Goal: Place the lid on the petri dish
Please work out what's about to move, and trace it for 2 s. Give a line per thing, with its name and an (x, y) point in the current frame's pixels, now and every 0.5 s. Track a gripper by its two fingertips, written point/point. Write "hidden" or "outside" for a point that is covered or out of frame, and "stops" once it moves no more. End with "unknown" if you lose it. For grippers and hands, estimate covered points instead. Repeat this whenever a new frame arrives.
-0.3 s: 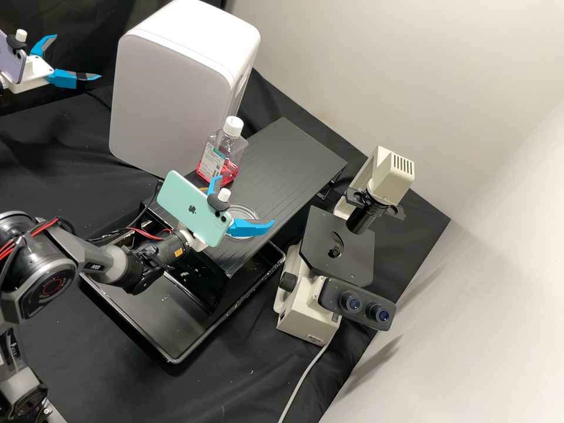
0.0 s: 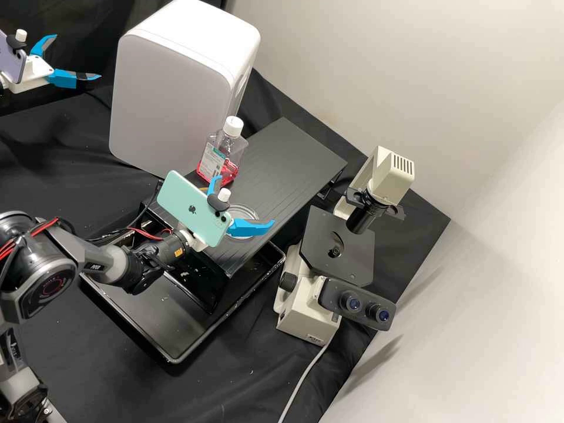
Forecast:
robot's left gripper: (93, 78)/(50, 41) (105, 92)/(66, 54) (119, 149)/(95, 103) (116, 191)/(102, 141) (106, 213)/(100, 161)

